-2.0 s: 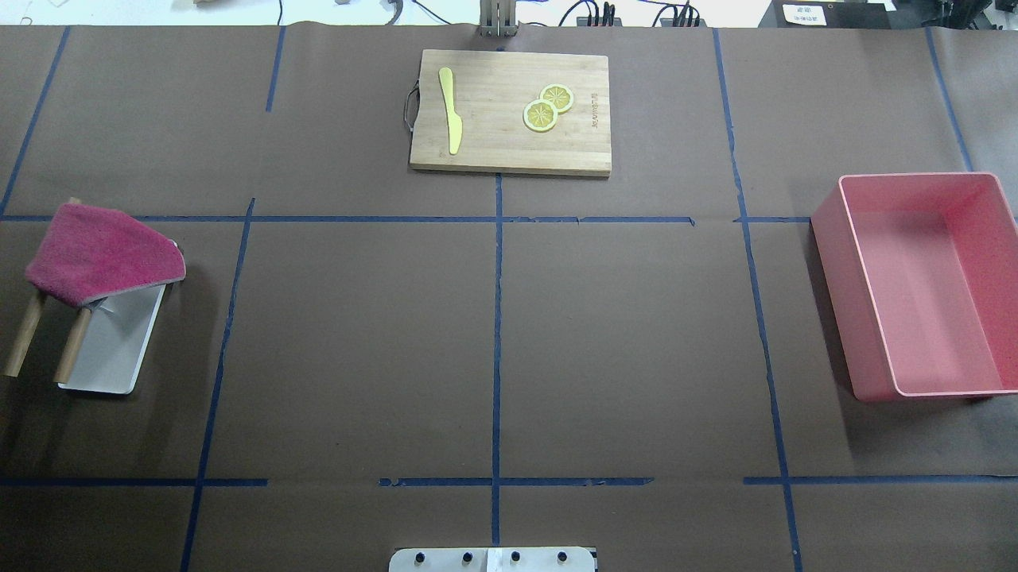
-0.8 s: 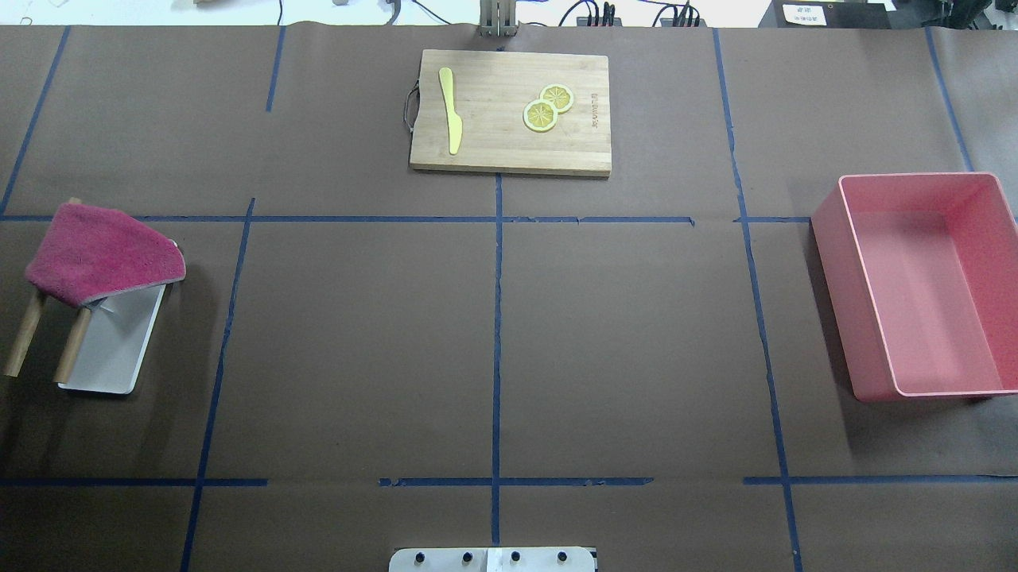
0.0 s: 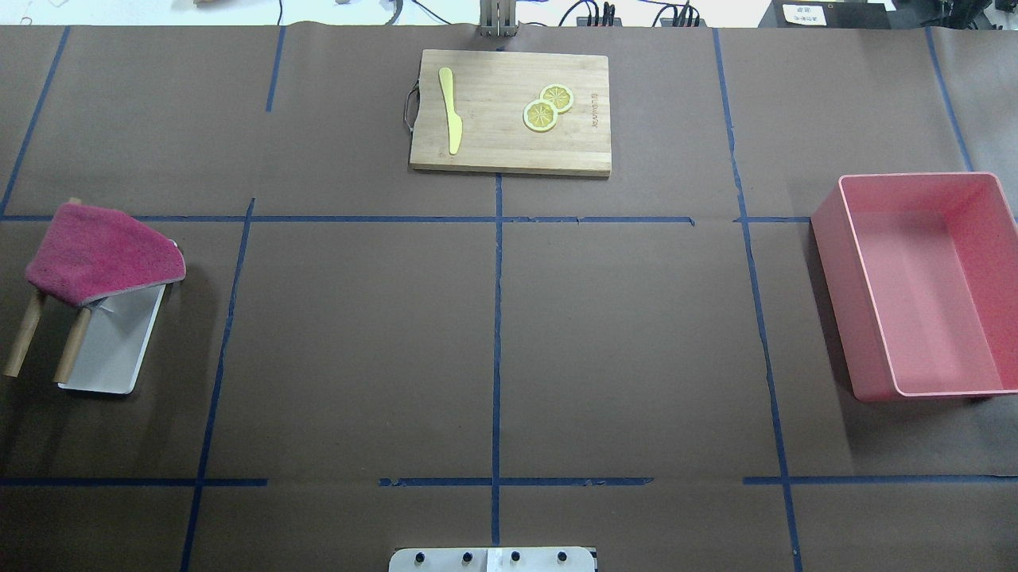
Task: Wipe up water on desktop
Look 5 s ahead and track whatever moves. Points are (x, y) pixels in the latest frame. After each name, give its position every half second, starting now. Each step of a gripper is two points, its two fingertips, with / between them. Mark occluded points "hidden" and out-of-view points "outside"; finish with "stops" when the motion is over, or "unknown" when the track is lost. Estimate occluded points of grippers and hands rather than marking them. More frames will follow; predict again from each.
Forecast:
pink cloth: (100, 254) (100, 254) (100, 254) (100, 254) (102, 254) (102, 251) (110, 236) (229, 225) (332, 222) (413, 230) (476, 235)
robot's left gripper: outside outside/(31, 252) (10, 258)/(67, 263) (24, 263)/(72, 267) (48, 266)/(59, 267) (51, 260)/(53, 261) (51, 240)/(54, 240) (173, 208)/(175, 208) (328, 241)/(331, 241) (411, 238)/(414, 237) (469, 219)/(472, 217)
robot's right gripper: outside outside outside outside outside outside outside outside (950, 227)/(983, 216) (842, 222)/(878, 211) (715, 226)/(758, 208)

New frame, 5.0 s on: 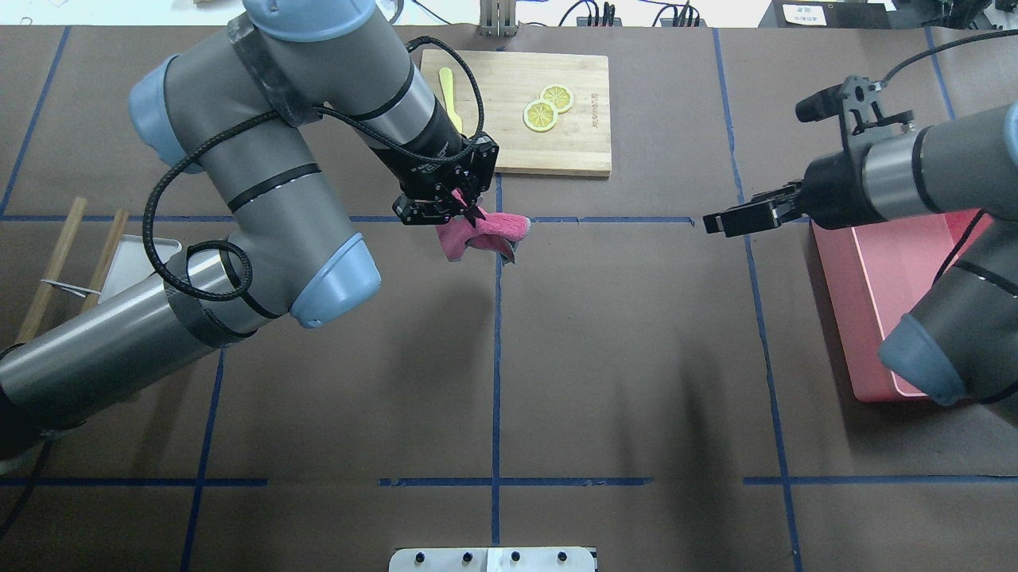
pink cloth: (480, 235) (513, 248) (518, 254) (523, 264) (529, 282) (527, 288) (530, 292) (533, 299) (536, 305) stops
robot's left gripper: (474, 220)/(477, 218) (509, 235)/(511, 233) (513, 237)/(516, 235) (520, 248)/(522, 246) (528, 268)/(530, 266) (525, 274)/(527, 272) (530, 277)/(532, 275) (538, 287)/(540, 285) (546, 297)/(548, 295) stops
robot's right gripper: (704, 226)/(748, 208) (612, 244)/(659, 218) (549, 290)/(601, 256) (522, 316)/(576, 279) (517, 316)/(572, 278) (517, 310)/(572, 273) (514, 318)/(570, 281) (512, 324)/(568, 286) (520, 319)/(558, 292) (533, 309)/(549, 298) (541, 304)/(545, 301)

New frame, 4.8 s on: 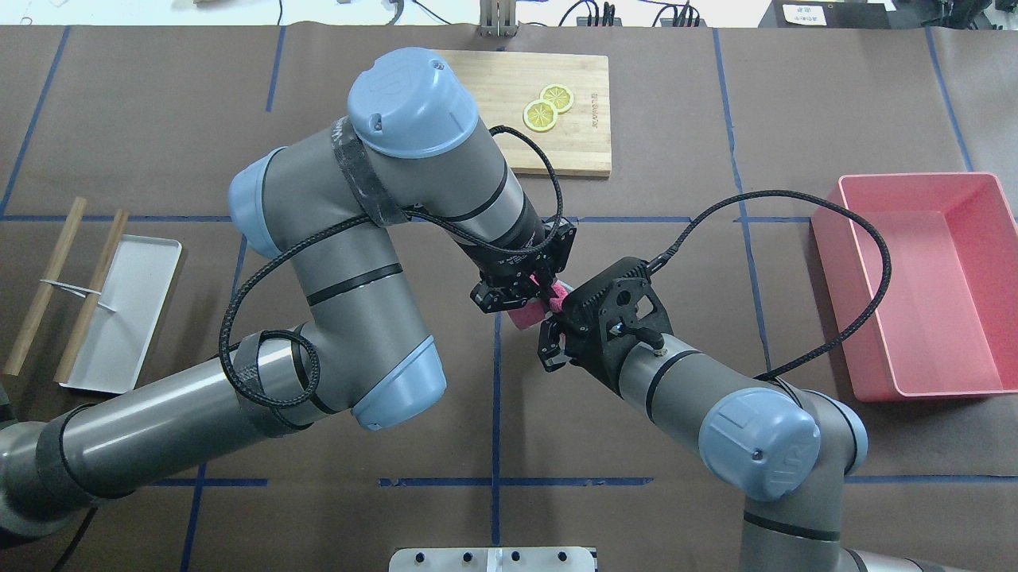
pink cloth: (539, 304) (542, 302) (567, 301) (596, 299) (624, 297) (663, 323) (700, 353) (704, 356) (708, 359) (680, 366) (629, 374)
robot's left gripper: (547, 298)/(550, 296) (544, 301)/(552, 293) (524, 301)/(566, 263) (464, 228)/(510, 184) (361, 182)/(409, 147) (269, 151)/(319, 123) (191, 144)/(246, 121) (102, 153)/(165, 139) (28, 156)/(98, 152) (2, 154)/(73, 154) outside/(29, 155)
robot's right gripper: (537, 306)/(547, 300) (542, 304)/(547, 301) (544, 303)/(549, 300) (559, 303)/(564, 301) (613, 305)/(618, 304) (712, 311)/(717, 311) (668, 343)/(673, 343) (547, 344)/(552, 345) (644, 341)/(650, 342) (729, 347)/(734, 348) (603, 346)/(608, 347)

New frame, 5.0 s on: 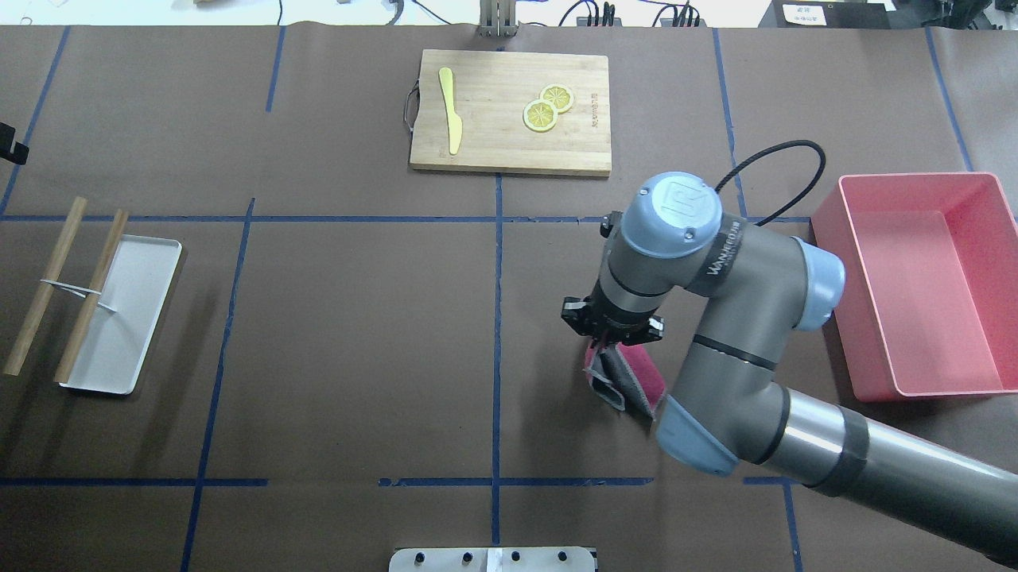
pink cloth: (624, 375) (585, 371) (687, 339) (807, 303) (909, 293) (986, 285) (962, 294) (938, 309) stops
robot's left gripper: outside/(25, 156) outside/(4, 169) outside outside outside outside outside outside outside outside outside
robot's right gripper: (591, 346)/(596, 347) (562, 342)/(567, 344) (690, 345)/(695, 346) (813, 294)/(818, 295) (936, 270)/(942, 271) (999, 272)/(1005, 273) (962, 284)/(967, 284) (938, 290)/(975, 290) (980, 251)/outside outside outside

